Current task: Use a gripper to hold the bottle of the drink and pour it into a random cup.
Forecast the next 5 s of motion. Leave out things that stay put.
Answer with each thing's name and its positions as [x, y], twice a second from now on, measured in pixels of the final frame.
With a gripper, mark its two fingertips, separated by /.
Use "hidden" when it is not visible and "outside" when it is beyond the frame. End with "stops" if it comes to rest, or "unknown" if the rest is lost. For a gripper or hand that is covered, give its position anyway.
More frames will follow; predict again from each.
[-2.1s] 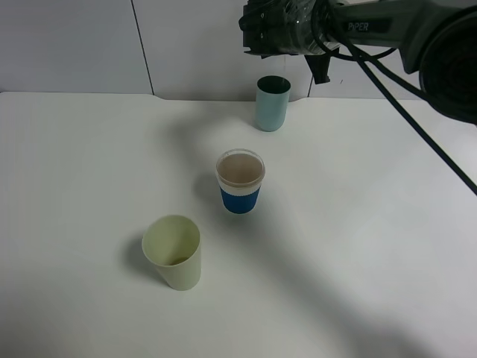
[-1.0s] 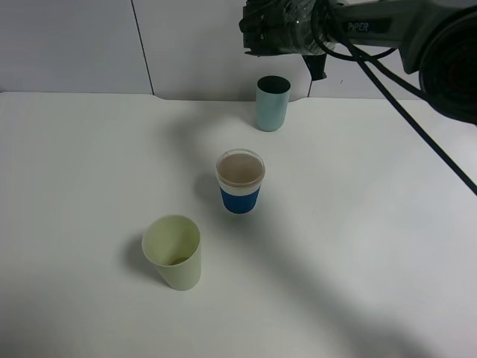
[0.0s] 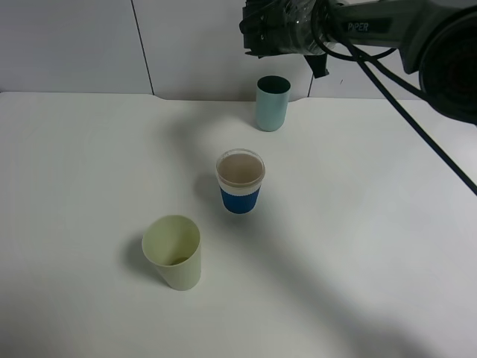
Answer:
clear plastic drink bottle: hidden hidden hidden hidden [319, 49] [328, 37] [341, 22] [353, 7] [356, 9] [347, 26] [338, 44]
black robot gripper: [270, 52]/[289, 23] [268, 54]/[291, 25] [268, 54]/[291, 25] [267, 56]/[298, 32] [266, 58]/[305, 39] outside outside outside [341, 5]/[362, 0] [333, 23]/[354, 14] [325, 42]/[345, 30]

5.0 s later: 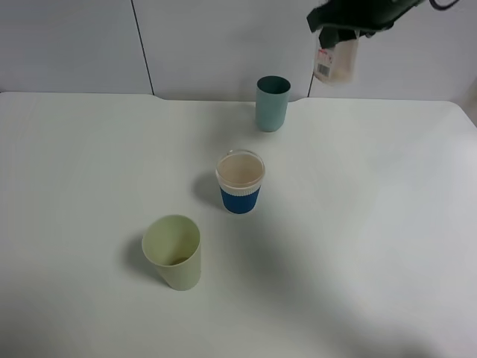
clear plastic drink bottle: [337, 46] [340, 93] [342, 140] [341, 147] [337, 158] [337, 165] [339, 167] stops
black robot gripper: [324, 44]/[344, 31] [323, 102]/[342, 84] [322, 159]/[339, 137] [321, 174]/[335, 150] [317, 187]/[329, 162] [316, 192]/[323, 169] [317, 192]/[317, 173] [327, 202]/[311, 182] [342, 198]/[321, 179] [385, 160]/[359, 131] [410, 136]/[382, 103]

